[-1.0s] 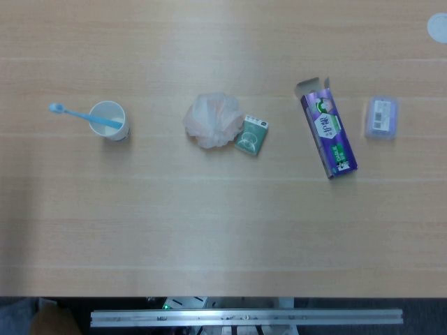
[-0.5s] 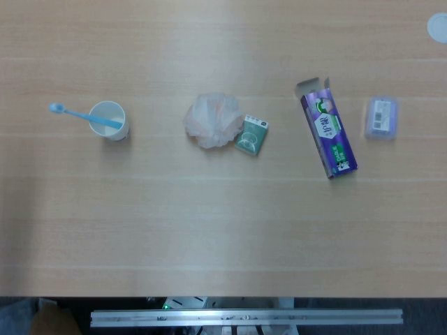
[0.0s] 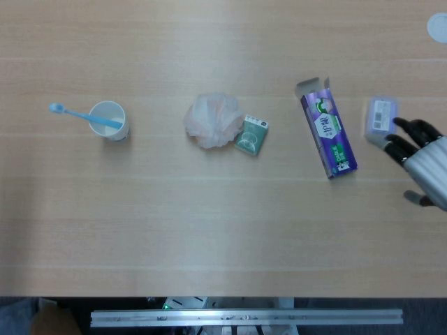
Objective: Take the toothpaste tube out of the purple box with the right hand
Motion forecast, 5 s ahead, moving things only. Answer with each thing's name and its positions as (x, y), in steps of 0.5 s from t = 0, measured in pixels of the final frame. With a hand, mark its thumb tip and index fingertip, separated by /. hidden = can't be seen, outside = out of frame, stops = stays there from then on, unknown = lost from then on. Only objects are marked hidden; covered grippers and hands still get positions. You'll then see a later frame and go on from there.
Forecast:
purple toothpaste box: (328, 131) (328, 131) (328, 131) (334, 128) (333, 129) (333, 129) (334, 130) (331, 129) (332, 130) (343, 128) (339, 134)
toothpaste tube: hidden hidden hidden hidden hidden hidden hidden hidden (263, 165) (254, 173) (252, 174)
lavender plastic case: (381, 117) (381, 117) (381, 117) (388, 107) (389, 104) (390, 103) (390, 103) (390, 103) (390, 103) hidden (390, 103)
right robot hand: (407, 194)/(368, 137) (350, 209)/(296, 167) (353, 202)/(302, 162) (390, 187)/(346, 139) (383, 167)/(349, 111) (376, 156)/(344, 99) (367, 153)/(342, 112) (364, 140)/(339, 108) (366, 137)/(339, 107) (379, 136)/(355, 103) (382, 143)/(351, 92)

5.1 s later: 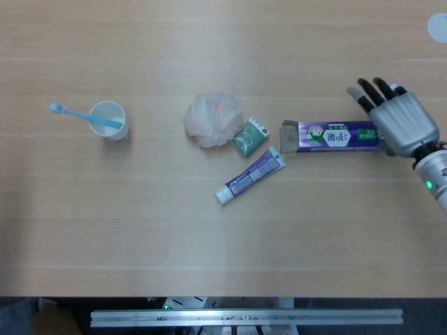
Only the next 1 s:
right robot hand: (382, 145)/(349, 89) (445, 138)/(438, 69) outside

